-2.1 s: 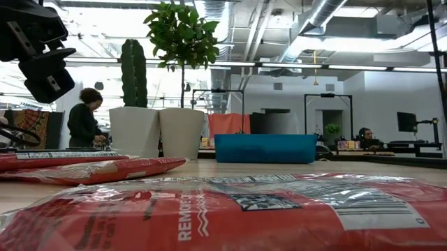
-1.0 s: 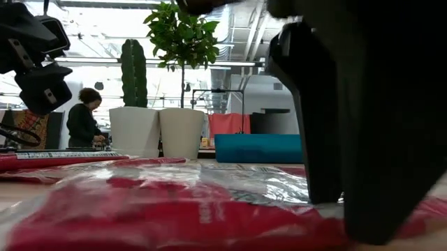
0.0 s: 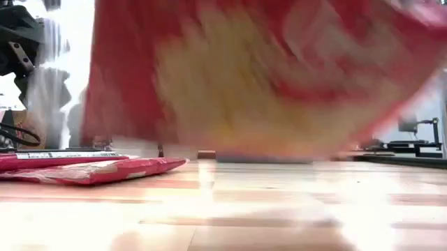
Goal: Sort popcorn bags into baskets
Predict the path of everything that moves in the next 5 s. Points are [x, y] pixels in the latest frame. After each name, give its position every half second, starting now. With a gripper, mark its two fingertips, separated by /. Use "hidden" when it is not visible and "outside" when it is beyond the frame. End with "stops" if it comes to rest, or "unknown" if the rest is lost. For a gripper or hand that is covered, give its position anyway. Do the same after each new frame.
red popcorn bag: [241, 66] [221, 20] [232, 13] [253, 29] [258, 57] [264, 85] [263, 114] [262, 123] hidden hidden hidden
blue basket: [265, 149] [265, 149] [265, 149] [265, 149] [265, 149] [265, 149] [266, 148] [268, 148] [277, 149] stops
robot's left gripper: [72, 73]/[59, 44] [72, 73]/[59, 44] [72, 72]/[58, 43] [75, 73]/[62, 45] [94, 78]/[88, 53] [102, 81]/[99, 59] [105, 83]/[104, 62] stops
robot's right gripper: [389, 6]/[388, 7] outside outside [265, 14]/[265, 14] [268, 49]/[268, 49] [274, 71]/[274, 71] [269, 106]/[269, 106] [268, 110]/[269, 115] [273, 108]/[275, 113] [275, 96]/[277, 99] [272, 94]/[279, 100]

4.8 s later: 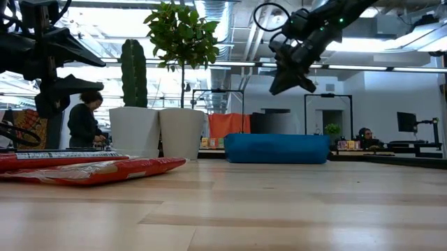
robot's right gripper: [269, 91]/[272, 94] [276, 98]/[287, 104] [270, 127]/[281, 132] [272, 137]/[278, 139] [273, 128]/[274, 128] [268, 124]/[278, 130] [264, 137]/[273, 141] [265, 131]/[266, 131] [290, 110]/[290, 110] [284, 102]/[289, 105] [252, 128]/[259, 133]

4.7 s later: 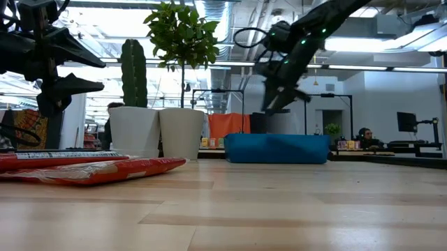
red popcorn bag: [94, 171] [94, 171] [94, 171] [94, 171] [94, 171] [83, 172] [63, 172] [71, 168] [153, 148] [222, 131] [240, 128]
red popcorn bag: [50, 160] [50, 160] [50, 160] [50, 160] [50, 160] [45, 160] [34, 158] [31, 158] [38, 166] stops
robot's left gripper: [107, 84]/[106, 64] [107, 84]/[106, 64] [107, 84]/[107, 65] [105, 86]/[105, 65] [98, 84]/[97, 61] [88, 98]/[85, 75] [79, 112]/[77, 89] [63, 141]/[64, 120] [62, 142]/[63, 121] [71, 140]/[73, 120] [77, 138]/[81, 119]
robot's right gripper: [262, 110]/[270, 115] [259, 135]/[266, 138] [257, 127]/[263, 130] [226, 92]/[230, 99] [211, 101]/[219, 110] [167, 142]/[188, 161] [125, 151]/[144, 170] [134, 160]/[135, 161] [200, 118]/[200, 118] [240, 94]/[240, 94] [259, 102]/[259, 102]

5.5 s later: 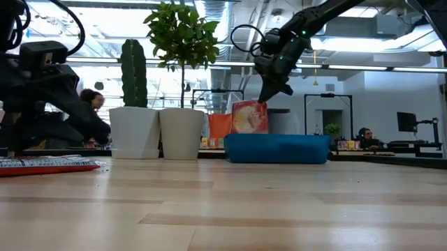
red popcorn bag: [39, 166] [39, 166] [39, 166] [39, 166] [39, 166] [49, 168] [73, 172] [85, 174] [89, 174] [93, 175] [142, 173]
robot's left gripper: [87, 135]/[92, 117] [89, 134]/[95, 116] [79, 138]/[86, 118] [70, 119]/[80, 95] [16, 129]/[31, 118] [17, 165]/[32, 160] [112, 189]/[123, 180] [164, 158]/[168, 145] [76, 90]/[82, 73] outside [88, 188]/[115, 175]
robot's right gripper: [259, 102]/[259, 102] [256, 113]/[256, 113] [253, 110]/[258, 115] [246, 94]/[252, 99] [255, 97]/[260, 103] [253, 96]/[257, 101] [260, 80]/[263, 90] [277, 35]/[276, 50] outside/[310, 2] outside/[330, 2] [301, 35]/[301, 42]

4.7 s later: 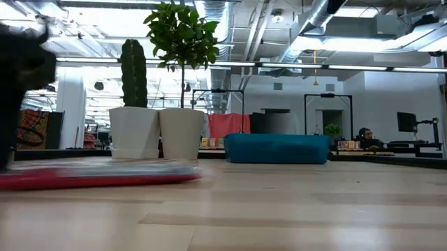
red popcorn bag: [94, 175] [175, 172] [201, 172] [239, 176] [245, 175] [246, 174] [258, 174] [314, 137] [298, 95] [295, 96] [292, 108]
robot's left gripper: outside/[4, 183] [153, 172]/[176, 157] [202, 158]/[222, 142] [233, 188]/[254, 169] [247, 180]/[269, 162] [245, 179]/[265, 162] [249, 174]/[270, 156] [265, 79]/[279, 55] [261, 71]/[274, 46] [242, 94]/[259, 72] [229, 108]/[246, 88]
robot's right gripper: [335, 7]/[332, 13] [285, 72]/[291, 82] [276, 124]/[300, 141] [298, 144]/[322, 162] [304, 152]/[325, 174] [299, 170]/[315, 188] [307, 171]/[307, 171] [335, 108]/[335, 108] [307, 61]/[307, 61] [296, 72]/[296, 72] [287, 97]/[287, 97]

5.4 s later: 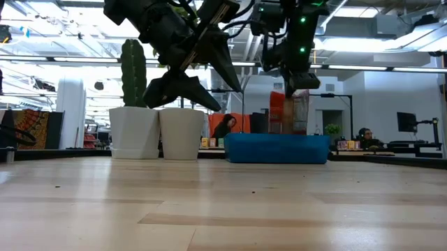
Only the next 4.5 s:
red popcorn bag: [288, 117] [292, 125] [292, 133] [288, 143] hidden hidden hidden hidden hidden hidden
robot's left gripper: [229, 108]/[246, 88] [228, 109]/[245, 90] [226, 110]/[243, 92] [226, 111]/[243, 92] [224, 112]/[241, 95] [221, 114]/[238, 97] [221, 112]/[238, 95] outside outside [132, 23]/outside
robot's right gripper: [288, 99]/[288, 98] [294, 111]/[294, 111] [297, 121]/[296, 120] [293, 124]/[290, 121] [297, 122]/[294, 122] [307, 141]/[305, 140] [301, 131]/[299, 129] [308, 56]/[308, 58] outside/[338, 7] [352, 35]/[348, 43]

